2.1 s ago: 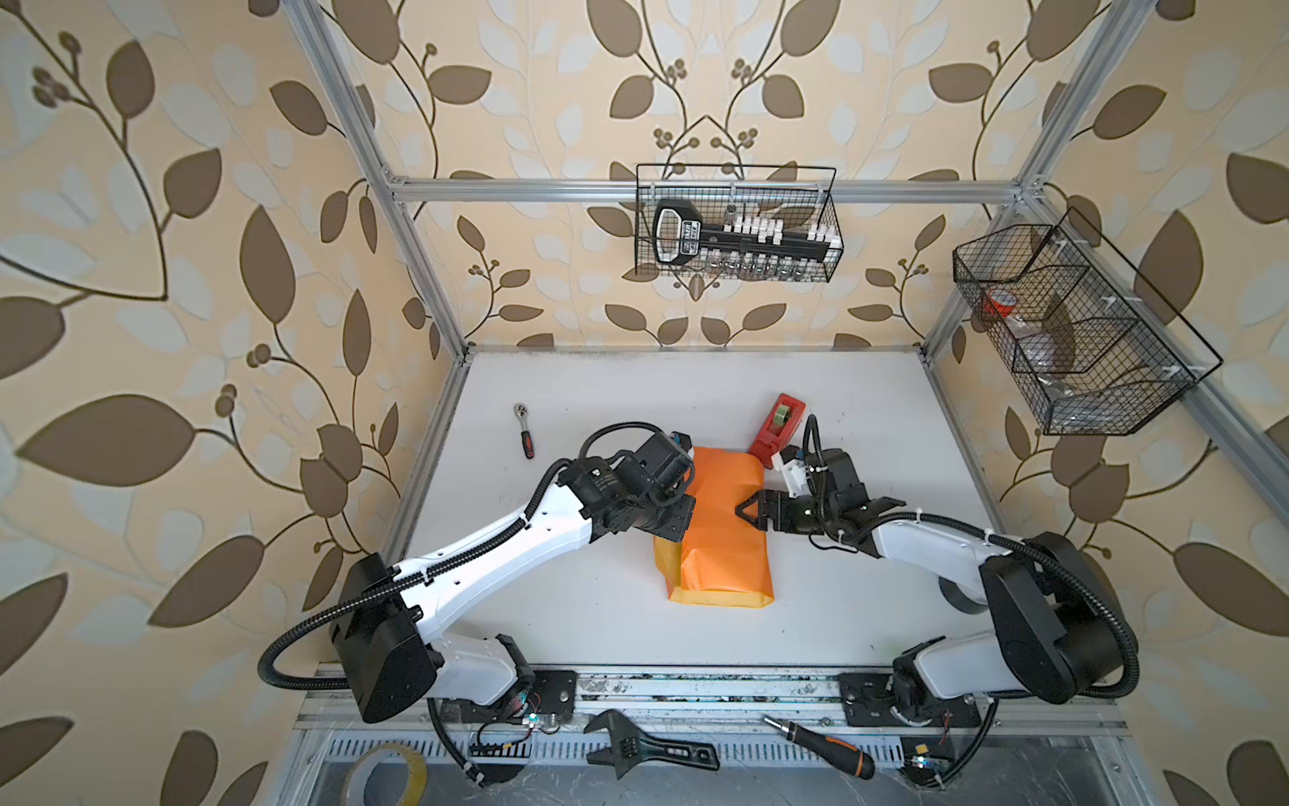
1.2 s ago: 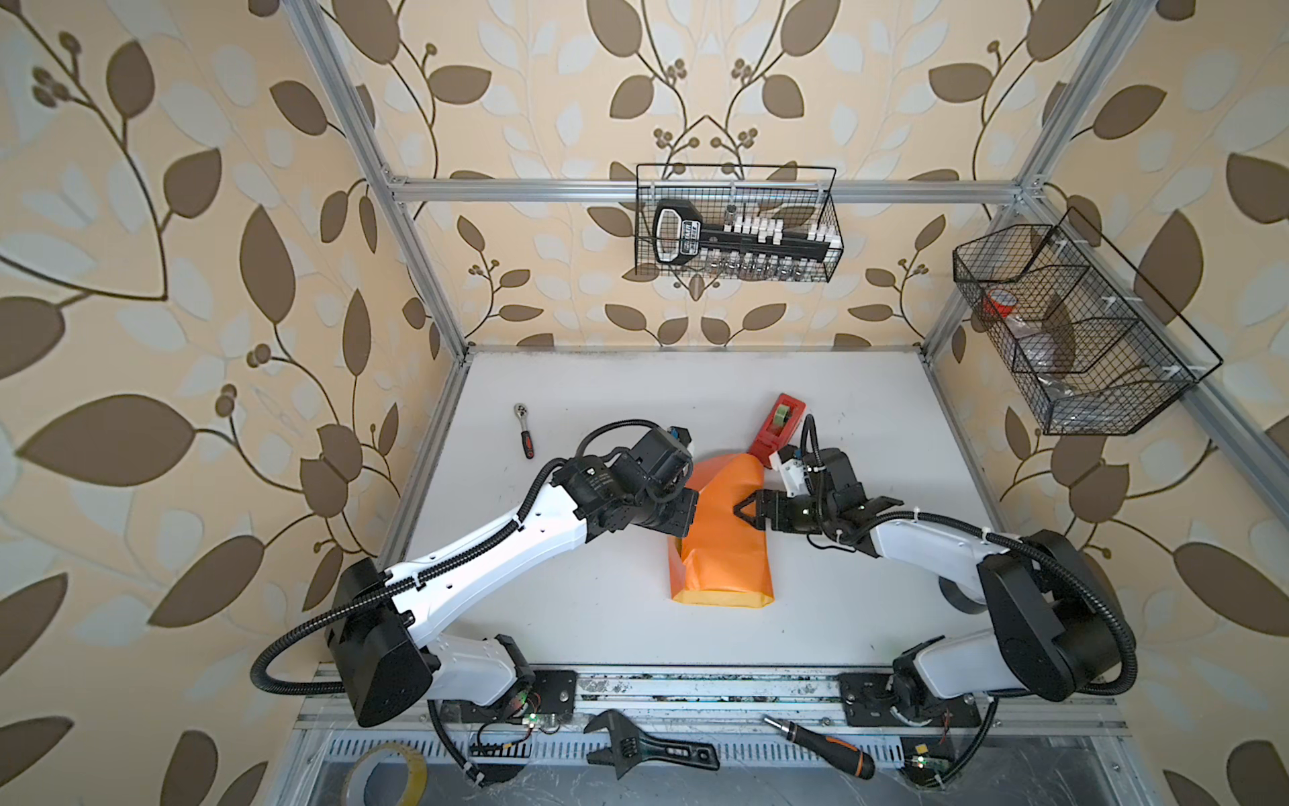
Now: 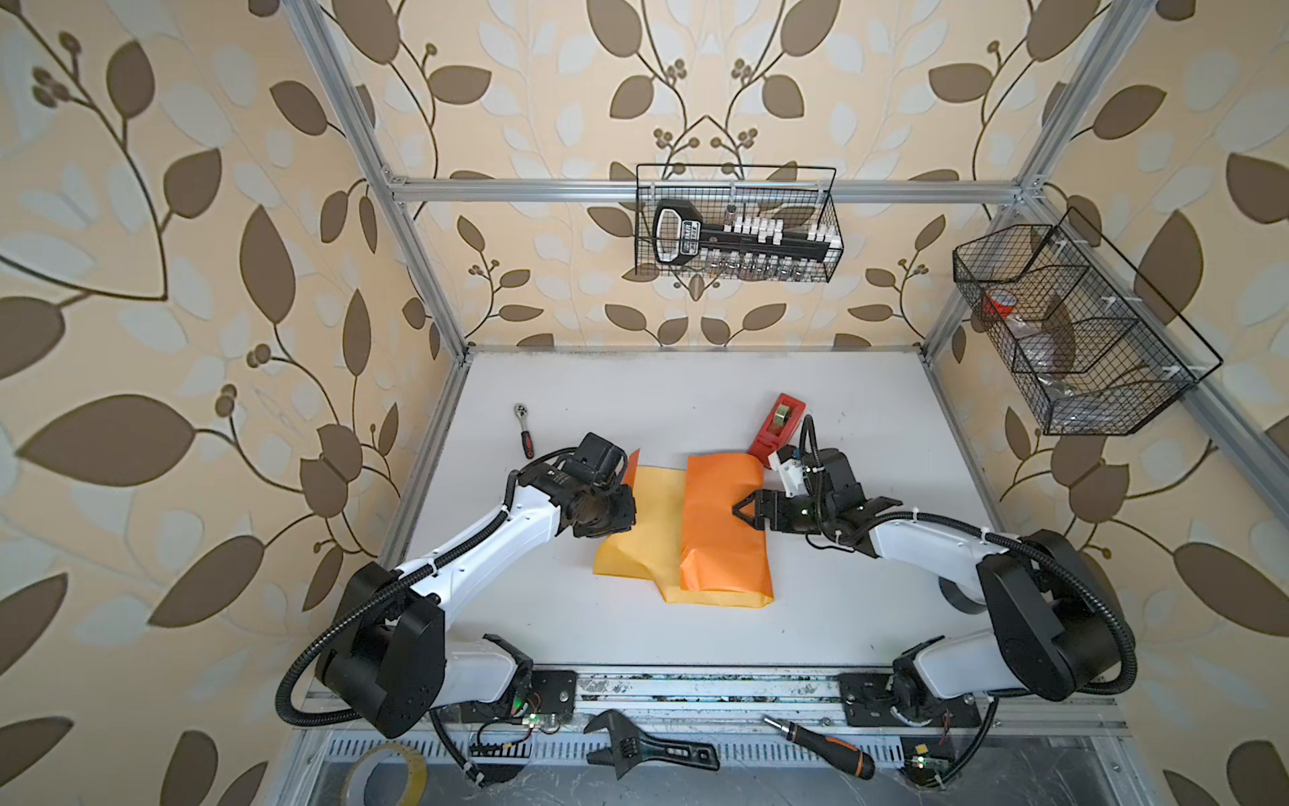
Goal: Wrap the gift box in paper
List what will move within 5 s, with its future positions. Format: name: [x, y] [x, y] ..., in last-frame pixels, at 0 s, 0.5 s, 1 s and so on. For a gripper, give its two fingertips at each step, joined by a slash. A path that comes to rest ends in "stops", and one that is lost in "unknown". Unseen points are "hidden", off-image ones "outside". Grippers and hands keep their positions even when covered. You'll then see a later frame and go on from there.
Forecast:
orange wrapping paper: [687, 528] [675, 530] [676, 530] [684, 527] [693, 524] [704, 525] [712, 528] stops
left gripper: [622, 526]/[624, 520] [612, 526]/[614, 520] [608, 522]/[610, 516] [617, 513]/[619, 507] [624, 499]/[625, 493] [641, 496]/[642, 492] [666, 497]/[667, 492] [686, 498]/[688, 492] [700, 498]/[702, 492] [713, 498]/[715, 492] [703, 505]/[705, 499]

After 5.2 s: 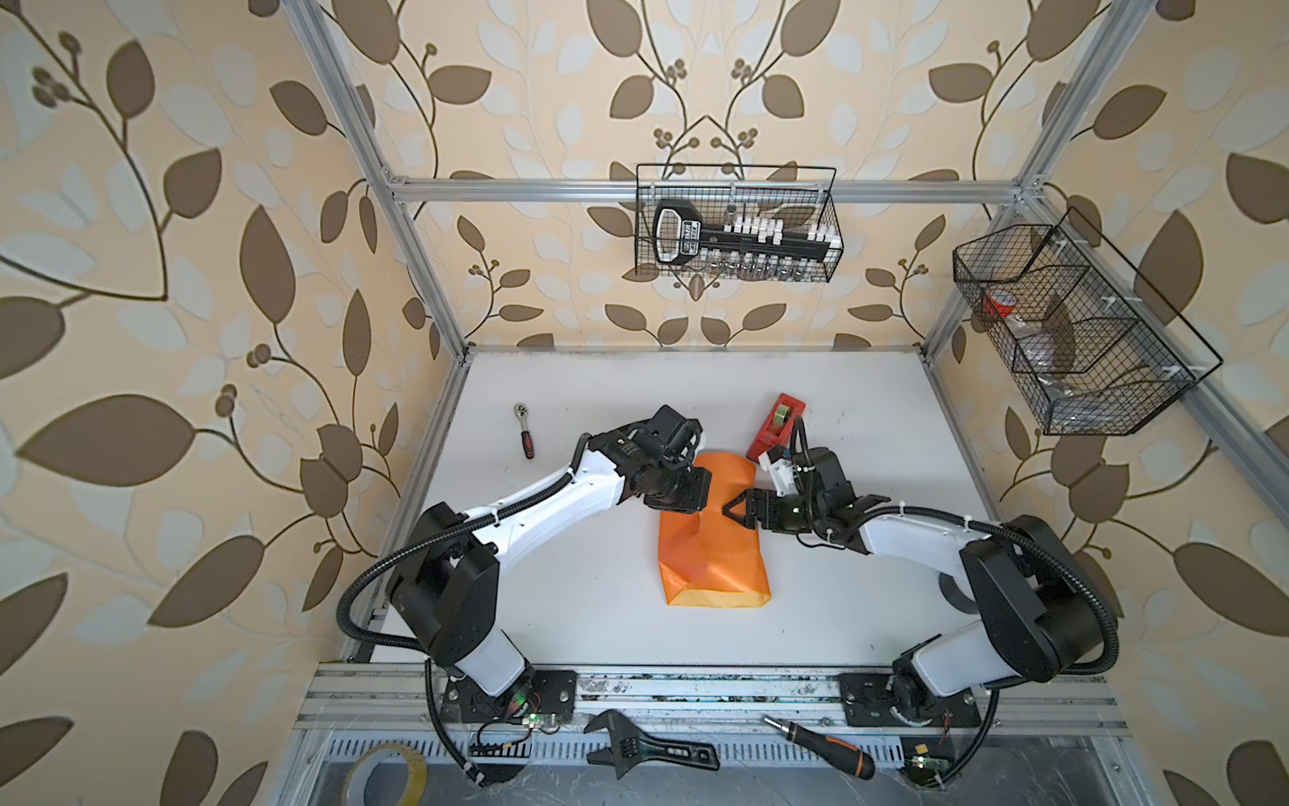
orange wrapping paper: [715, 530] [715, 530] [717, 530] [715, 530] [702, 530] [690, 529] [687, 527] [687, 526] [699, 528] [711, 530] [716, 530]
left gripper: [699, 508]/[701, 502] [699, 508]/[701, 502] [712, 505]/[714, 499] [704, 502]/[707, 496] [668, 509]/[670, 503] [635, 514]/[637, 508] [622, 508]/[624, 502] [618, 504]/[620, 498] [648, 506]/[651, 500] [679, 507]/[681, 501] [695, 505]/[697, 499]

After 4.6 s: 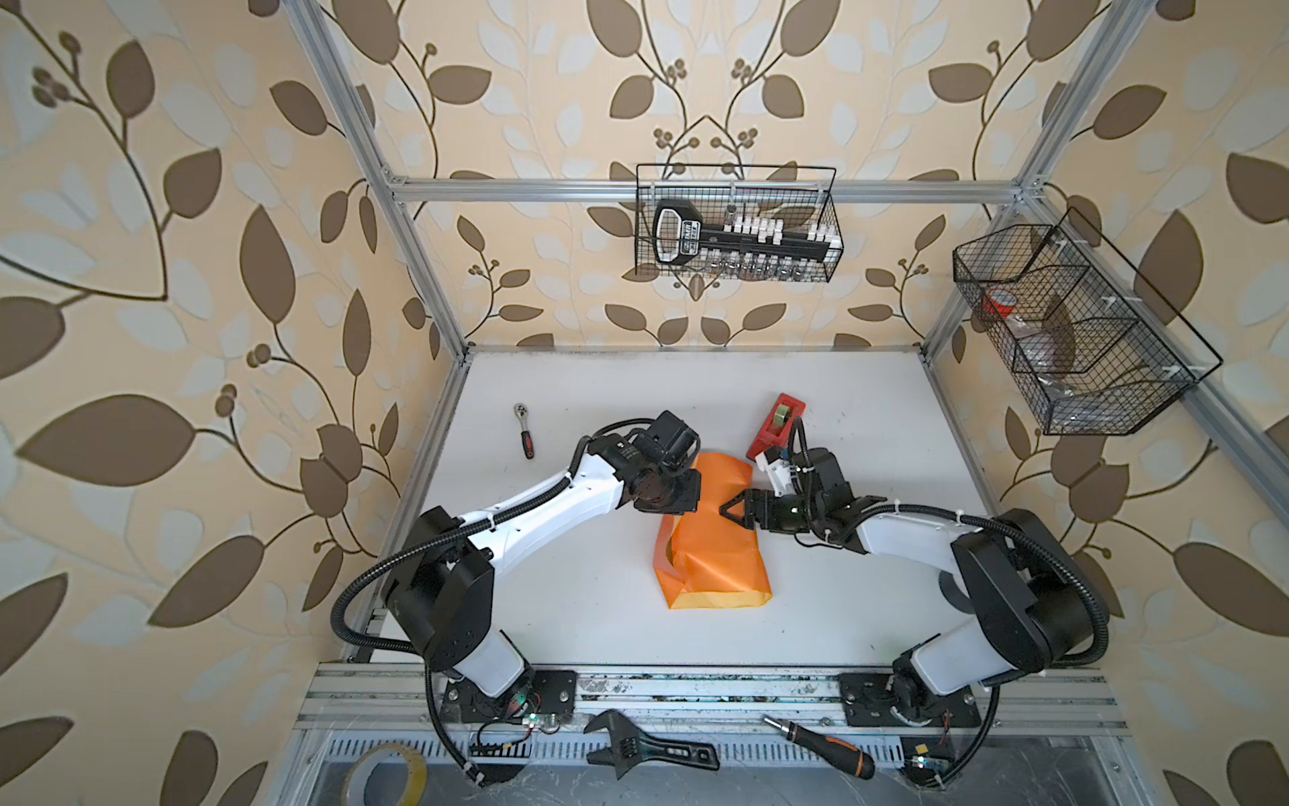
left gripper: [685, 508]/[687, 502] [697, 504]/[699, 498] [701, 504]/[703, 498] [705, 503]/[707, 497] [708, 502]/[710, 496] [711, 504]/[713, 498] [714, 507]/[716, 501] [718, 506]/[719, 500] stops

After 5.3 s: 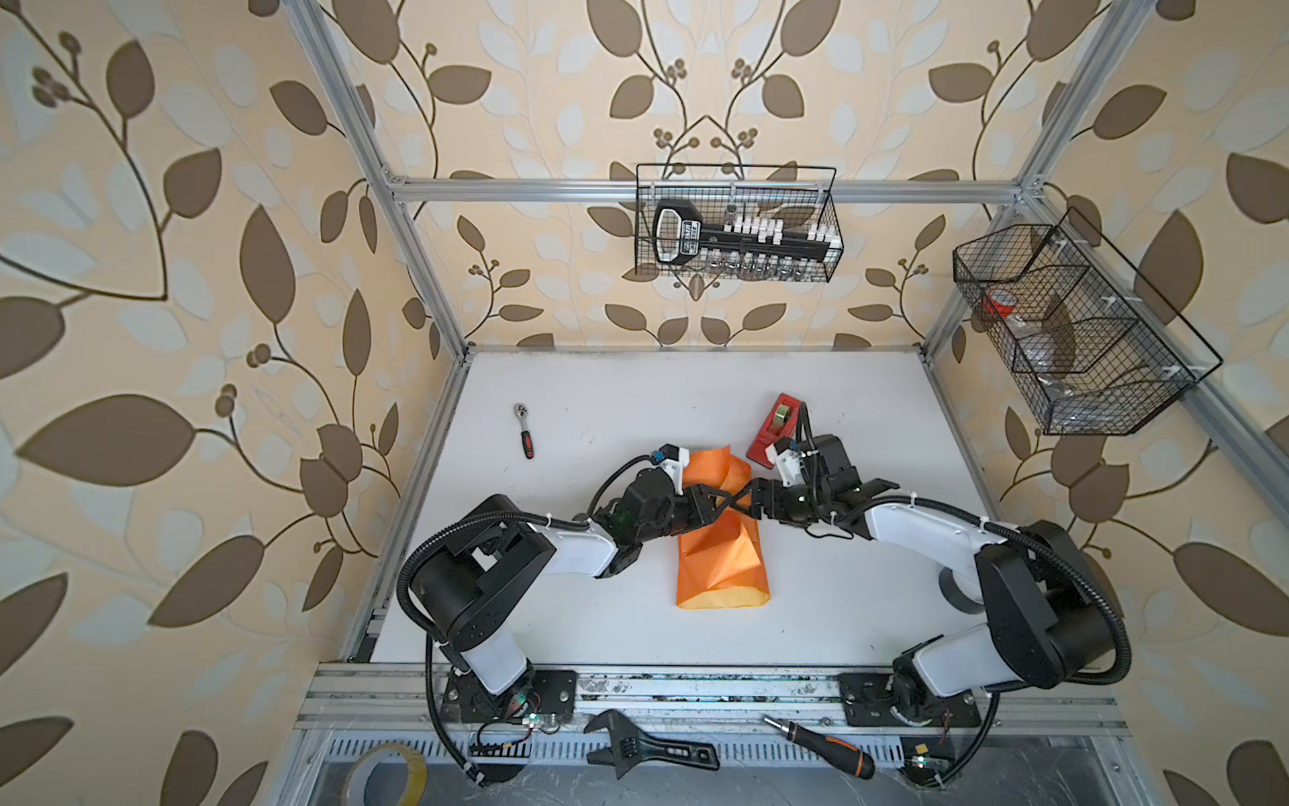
left gripper: [729, 504]/[727, 494] [742, 495]/[740, 488] [743, 494]/[741, 488] [723, 495]/[721, 488] [700, 500]/[698, 492] [702, 510]/[700, 502] [703, 516]/[701, 508] stops
right gripper: [729, 504]/[729, 498] [750, 491]/[750, 487] [740, 510]/[740, 504] [735, 518]/[735, 512] [736, 515]/[736, 509] [737, 509]/[737, 504] [735, 509]/[735, 504] [733, 512]/[733, 507] [739, 503]/[739, 498] [752, 484]/[752, 478] [765, 448]/[765, 442]

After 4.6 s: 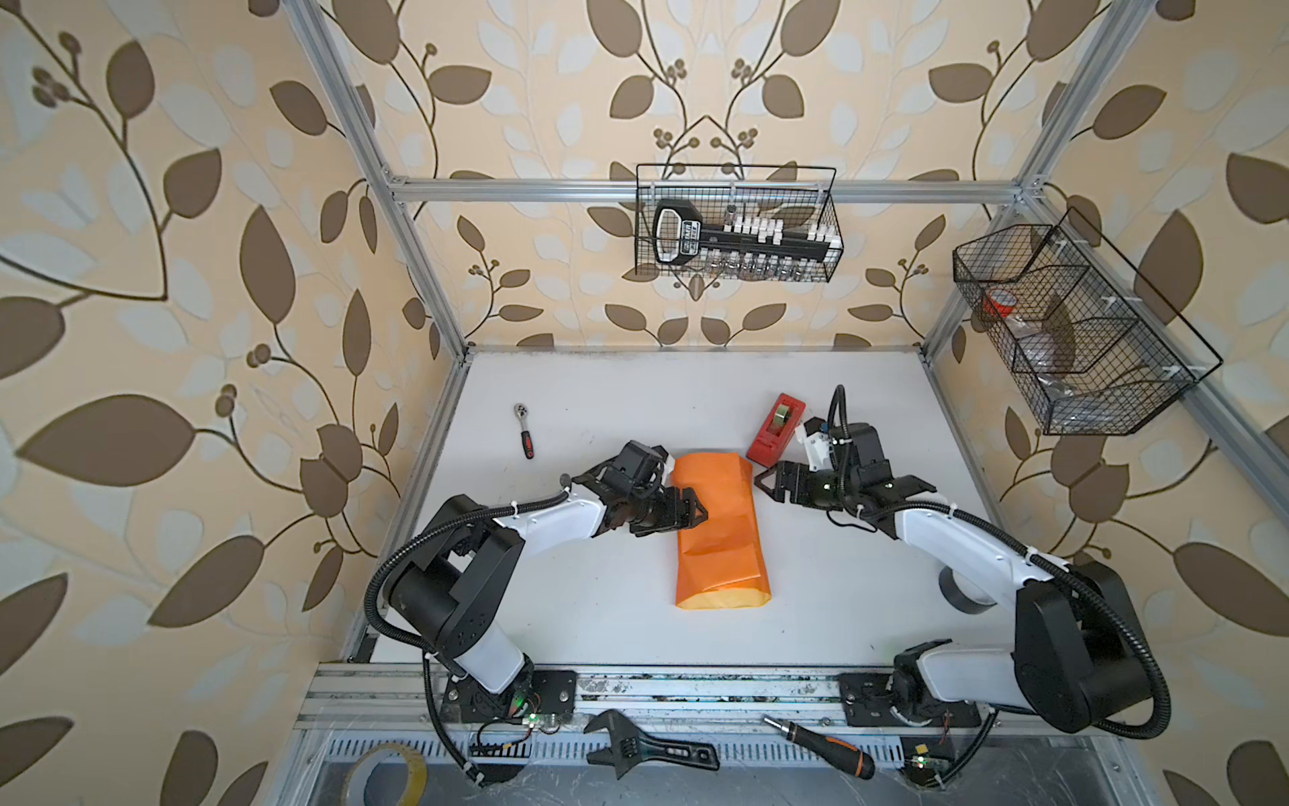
right gripper: [753, 482]/[753, 476] [767, 443]/[767, 437] [763, 429]/[772, 418] [761, 430]/[774, 420] [766, 435]/[778, 422] [768, 434]/[778, 424] [769, 429]/[774, 424] [767, 426]/[769, 422] [760, 441]/[762, 437] [755, 456]/[757, 452] [758, 463]/[760, 459]

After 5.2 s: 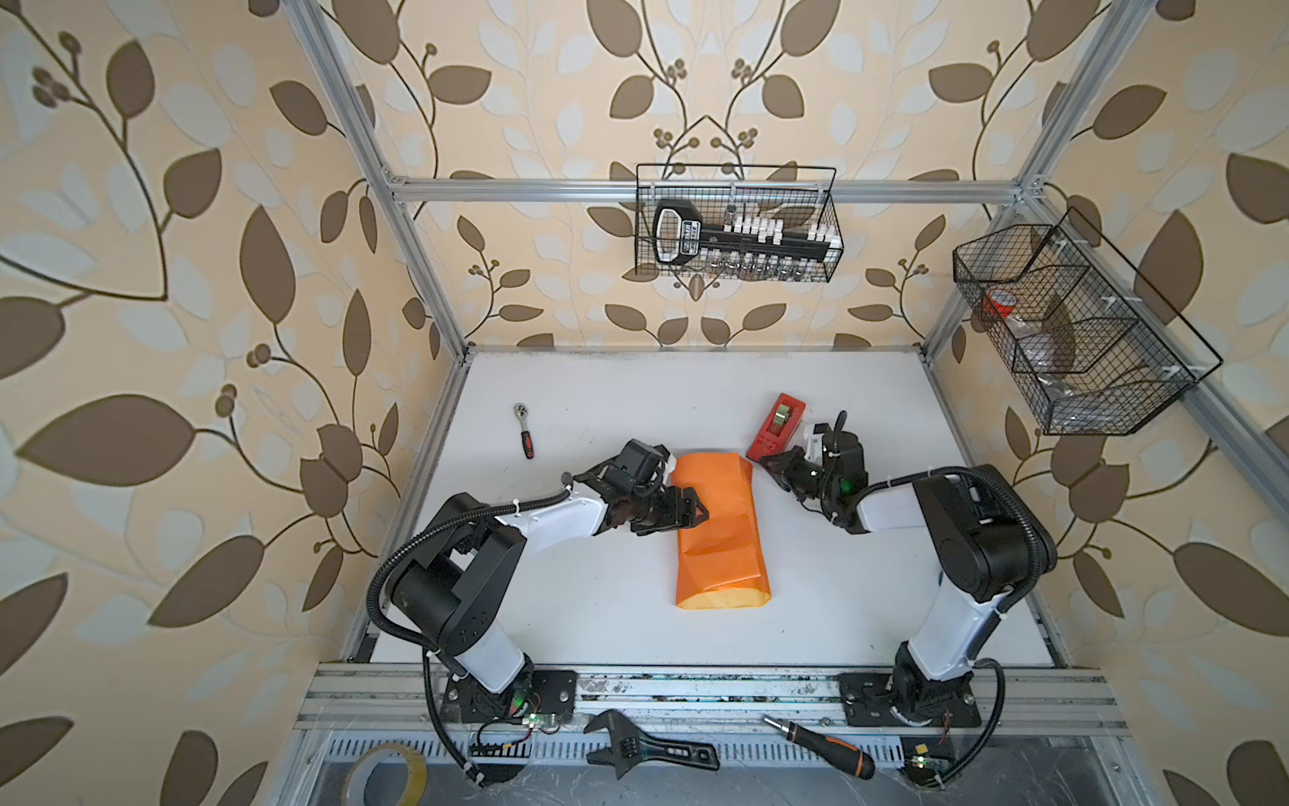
right gripper: [759, 463]/[761, 459] [761, 476]/[763, 472] [773, 486]/[775, 482] [756, 496]/[759, 492] [744, 502]/[748, 498] [742, 505]/[746, 500] [740, 507]/[744, 501] [739, 508]/[745, 502] [739, 506]/[745, 498] [760, 515]/[761, 490] [773, 524]/[767, 488]

